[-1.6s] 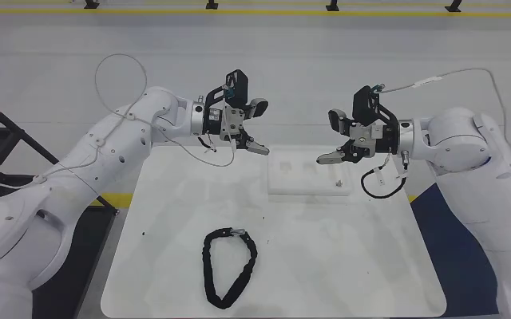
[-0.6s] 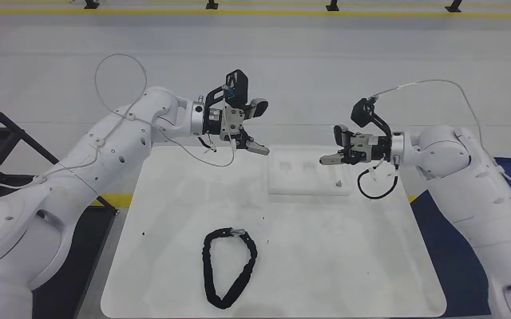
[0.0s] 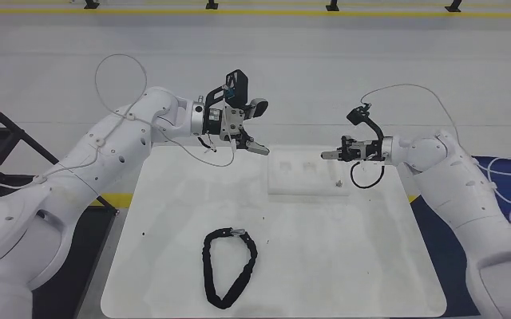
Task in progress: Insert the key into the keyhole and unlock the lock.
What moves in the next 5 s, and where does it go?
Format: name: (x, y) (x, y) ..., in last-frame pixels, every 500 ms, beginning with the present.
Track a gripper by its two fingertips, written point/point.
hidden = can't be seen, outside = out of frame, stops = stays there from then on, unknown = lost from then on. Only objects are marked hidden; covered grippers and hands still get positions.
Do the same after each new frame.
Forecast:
small silver key: (339, 183) (339, 183) (339, 183) (339, 183) (339, 183) (339, 183) (338, 183) (337, 181) (331, 177) (323, 172) (315, 167)
robot's right gripper: (322, 157)/(340, 145) (323, 160)/(350, 157) (321, 172)/(352, 174) (317, 179)/(351, 181) (325, 181)/(344, 182) (329, 184)/(343, 185) (334, 186)/(340, 186) (338, 181)/(338, 181) (333, 172)/(333, 172) (318, 163)/(318, 163) (317, 168)/(317, 168)

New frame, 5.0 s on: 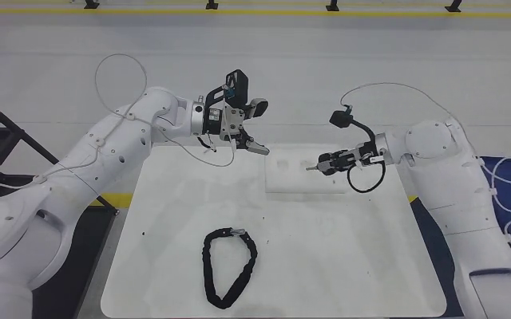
small silver key: (315, 167) (322, 160) (329, 152) stops
robot's left gripper: (267, 105)/(269, 155) (267, 105)/(269, 155) (267, 105)/(269, 155) (268, 118)/(269, 167) (252, 149)/(253, 193) (244, 173)/(243, 216) (241, 193)/(239, 233) (241, 192)/(239, 233) (237, 205)/(231, 248) (239, 212)/(230, 256) (240, 220)/(235, 246)
robot's right gripper: (317, 168)/(317, 168) (331, 154)/(331, 154) stops

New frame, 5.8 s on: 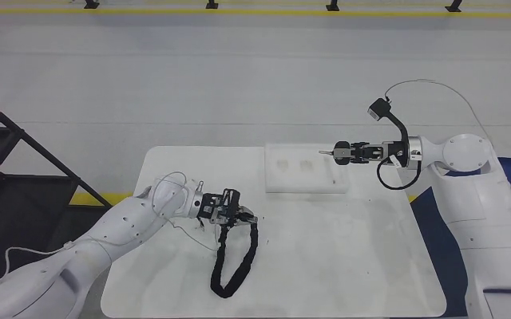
small silver key: (329, 152) (334, 175) (334, 195) (335, 195) (339, 200) (346, 205) stops
black sleeved chain lock: (235, 255) (258, 234) (284, 226) (287, 224) (293, 219) (307, 213) (313, 215) stops
robot's left gripper: (253, 219)/(253, 220) (279, 209)/(279, 211) (304, 208)/(303, 209) (307, 205)/(307, 207) (311, 199)/(311, 200) (325, 196)/(325, 198) (330, 200)/(330, 202) stops
robot's right gripper: (332, 154)/(332, 154) (337, 175)/(337, 175) (336, 195)/(337, 195) (338, 195)/(338, 195) (342, 200)/(342, 200) (349, 207)/(350, 207) (348, 207)/(349, 207) (347, 206)/(347, 206) stops

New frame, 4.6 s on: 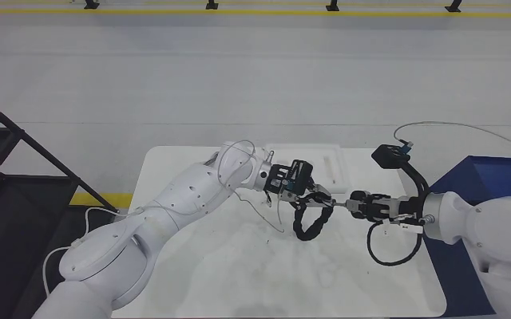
small silver key: (344, 205) (344, 207) (341, 199) (339, 199) (340, 197) (341, 196) (341, 197) (340, 197) (339, 196) (337, 194) (335, 193)
robot's right gripper: (346, 204)/(347, 203) (345, 203)/(346, 203) (344, 195)/(345, 195) (342, 195)/(343, 195) (345, 194)/(345, 194) (346, 191)/(347, 191) (345, 193)/(345, 193) (344, 193)/(345, 193) (343, 188)/(343, 188) (338, 189)/(340, 189) (325, 185)/(355, 189)

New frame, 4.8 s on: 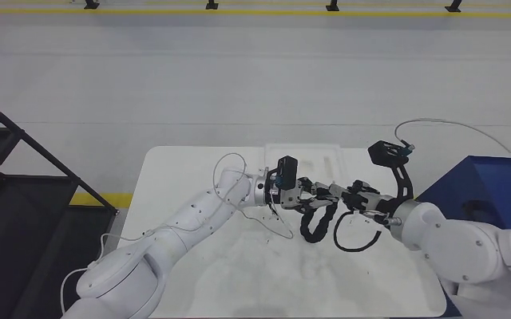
small silver key: (336, 194) (333, 192) (331, 191) (332, 193) (333, 194) (334, 197) (331, 200) (329, 201) (329, 203) (328, 204) (324, 199)
black sleeved chain lock: (318, 217) (310, 215) (303, 214) (304, 215) (304, 216) (305, 217) (303, 218) (303, 219) stops
robot's left gripper: (335, 196)/(335, 198) (325, 193)/(324, 194) (320, 191)/(320, 193) (322, 193)/(321, 194) (323, 195)/(323, 197) (325, 198)/(325, 199) (321, 202)/(321, 204) (320, 204)/(320, 206) (319, 203)/(319, 204) stops
robot's right gripper: (328, 187)/(351, 190) (327, 196)/(373, 185) (331, 233)/(368, 200) (327, 232)/(358, 192) (318, 238)/(347, 190) (315, 238)/(342, 189) (332, 231)/(347, 174) (332, 211)/(337, 187) (331, 203)/(331, 202) (326, 206)/(326, 205) (324, 197)/(324, 196)

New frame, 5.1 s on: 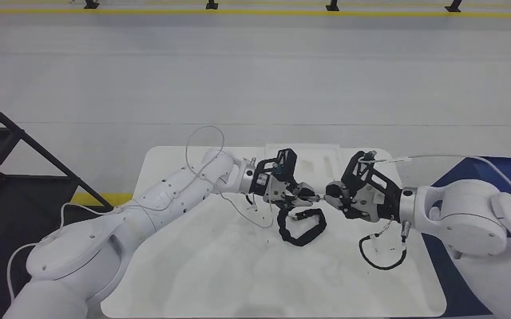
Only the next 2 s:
small silver key: (323, 198) (306, 206) (298, 216) (297, 222) (298, 212)
black sleeved chain lock: (301, 223) (293, 224) (288, 226) stops
robot's left gripper: (315, 199)/(315, 201) (297, 202)/(297, 204) (287, 217)/(287, 218) (285, 185)/(288, 220) (272, 138)/(273, 187)
robot's right gripper: (323, 198)/(325, 194) (320, 225)/(335, 176) (316, 231)/(320, 180) (314, 219)/(318, 172) (319, 184)/(322, 140)

